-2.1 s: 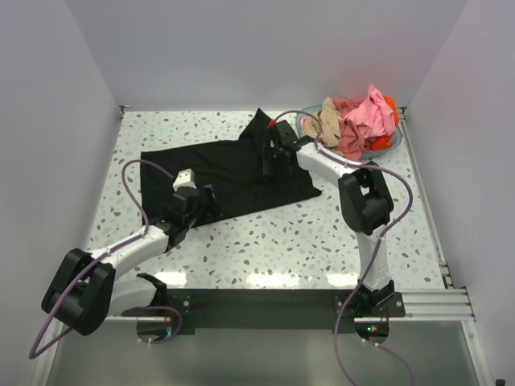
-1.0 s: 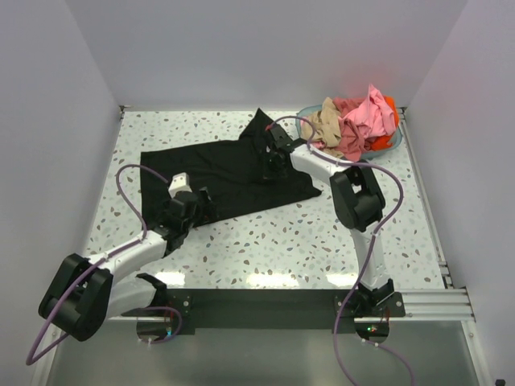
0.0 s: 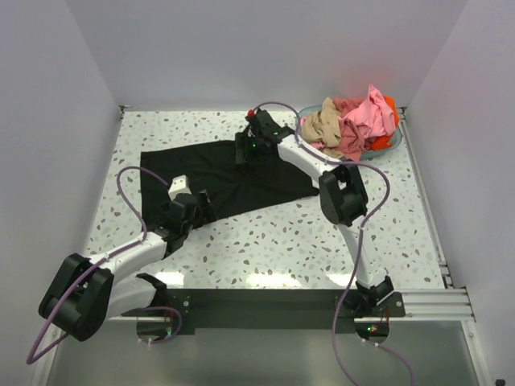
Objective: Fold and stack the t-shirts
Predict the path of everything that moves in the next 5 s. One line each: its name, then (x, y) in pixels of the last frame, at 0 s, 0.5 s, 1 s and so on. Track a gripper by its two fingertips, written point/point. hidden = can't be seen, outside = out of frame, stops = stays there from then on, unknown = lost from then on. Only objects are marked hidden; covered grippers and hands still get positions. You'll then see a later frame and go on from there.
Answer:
black t-shirt: (227, 172) (227, 172) (227, 172) (234, 176) (237, 177) (237, 177) (238, 182) (248, 202) (250, 207) stops
robot's left gripper: (189, 216)/(213, 209) (190, 212)/(215, 205) (188, 215)/(213, 209) (176, 223)/(201, 215) (181, 204)/(206, 196) (194, 210)/(218, 204) (188, 218)/(213, 212) (184, 230)/(208, 222) (184, 221)/(209, 214) (194, 225)/(219, 220) (197, 228)/(223, 224)
robot's right gripper: (235, 164)/(251, 165) (265, 171)/(285, 172) (285, 190)/(305, 193) (297, 188)/(315, 193) (296, 183)/(317, 187) (282, 187)/(302, 190) (281, 200)/(300, 202) (289, 230)/(308, 234) (302, 222)/(324, 227) (291, 225)/(313, 228) (295, 229)/(316, 234)

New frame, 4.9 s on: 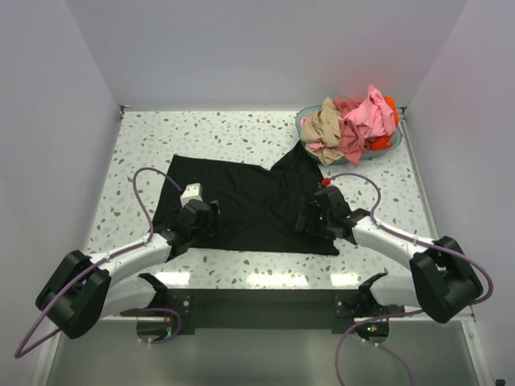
black t-shirt: (250, 207) (254, 216) stops
robot's left gripper: (197, 227)/(222, 223) (189, 224)/(216, 217) (171, 224)/(192, 215) (167, 223)/(181, 216) (171, 222)/(176, 219) (173, 219)/(173, 219) (172, 213)/(173, 212) (159, 213)/(181, 204) (191, 194)/(218, 190) (203, 198)/(228, 195) (197, 206)/(222, 202)
robot's right gripper: (294, 229)/(316, 234) (312, 244)/(336, 251) (309, 245)/(332, 251) (307, 245)/(330, 250) (307, 245)/(330, 250) (308, 246)/(331, 251) (308, 246)/(330, 251) (310, 245)/(333, 250) (300, 213)/(324, 215) (292, 213)/(315, 214) (292, 218)/(315, 219)

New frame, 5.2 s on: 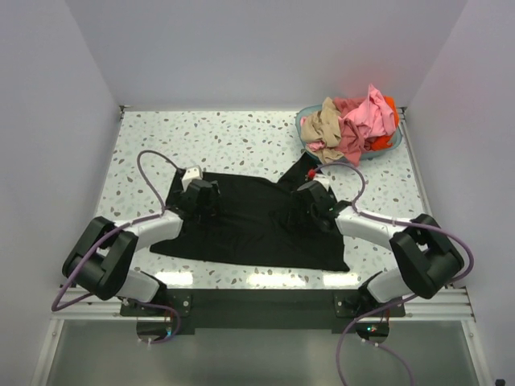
robot's left gripper: (195, 210)/(220, 204) (192, 216)/(216, 209) (167, 173)/(193, 162) (175, 178)/(194, 172) (178, 179)/(189, 175) (179, 177)/(183, 176) (183, 177)/(183, 177) stops
robot's right gripper: (290, 220)/(313, 221) (287, 230)/(310, 232) (297, 234)/(321, 236) (305, 234)/(329, 236) (307, 238)/(332, 241) (303, 204)/(331, 206) (297, 176)/(322, 177) (297, 172)/(316, 175) (297, 174)/(310, 177) stops

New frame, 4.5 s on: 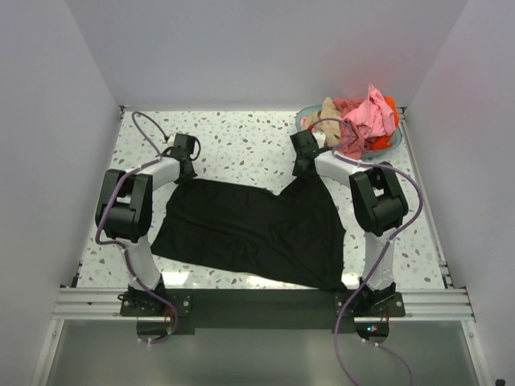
black t-shirt: (256, 229) (256, 229) (256, 228) (256, 228) (253, 220) (251, 220) (249, 229) (249, 232) stops
robot's left gripper: (184, 178)/(184, 178) (184, 178)/(184, 178) (183, 178)/(184, 178) (183, 173)/(183, 173) (184, 155)/(184, 155) (178, 164)/(178, 164) (168, 175)/(169, 175) (156, 197)/(173, 190) (164, 185)/(191, 175) (167, 193)/(191, 186) (164, 193)/(188, 186)
robot's right gripper: (300, 174)/(307, 175) (300, 173)/(308, 175) (303, 174)/(305, 175) (309, 167)/(309, 167) (314, 160)/(314, 160) (320, 168)/(320, 168) (321, 205)/(321, 205) (321, 230)/(321, 230) (310, 234)/(330, 235) (318, 214)/(335, 217) (327, 211)/(339, 215)

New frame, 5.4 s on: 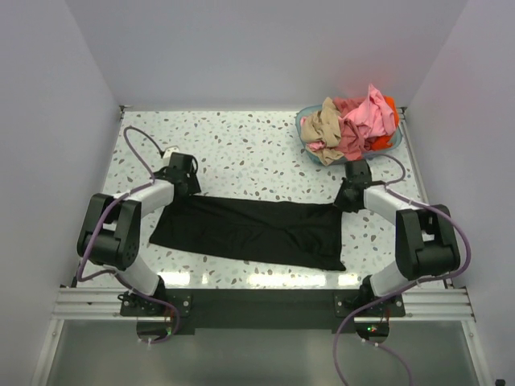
black t-shirt: (252, 230) (266, 225) stops
robot's left gripper: (169, 195)/(191, 188) (178, 190)/(197, 184) (187, 206)/(202, 204) (192, 203)/(192, 203) (191, 202)/(191, 202) (191, 201)/(191, 201) (191, 199)/(191, 199) (188, 195)/(189, 195) (188, 191)/(188, 191) (187, 192)/(187, 192) (181, 199)/(188, 197)
robot's right gripper: (338, 207)/(338, 207) (349, 188)/(358, 192) (346, 190)/(360, 197) (342, 206)/(357, 213) (341, 220)/(357, 226) (338, 230)/(352, 235) (344, 235)/(344, 235) (345, 226)/(345, 226) (338, 228)/(338, 228) (336, 233)/(336, 233) (339, 235)/(350, 240)

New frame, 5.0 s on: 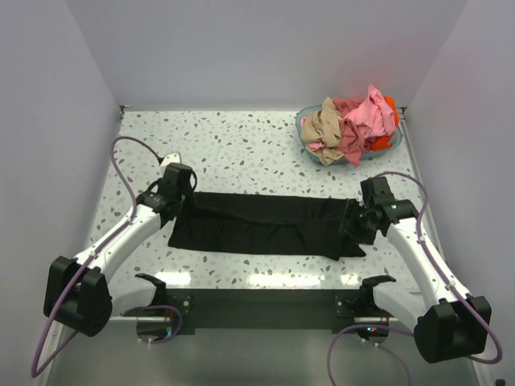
robot's left gripper: (178, 200)/(189, 198) (177, 199)/(201, 193) (190, 206)/(215, 200) (191, 209)/(215, 204) (188, 208)/(214, 202) stops
robot's right gripper: (338, 235)/(351, 240) (330, 223)/(348, 230) (339, 217)/(355, 225) (345, 217)/(351, 221) (353, 212)/(353, 212) (355, 203)/(355, 203) (335, 186)/(355, 190) (301, 221)/(312, 220) (296, 232)/(306, 230) (300, 231)/(303, 231) (304, 228)/(304, 228)

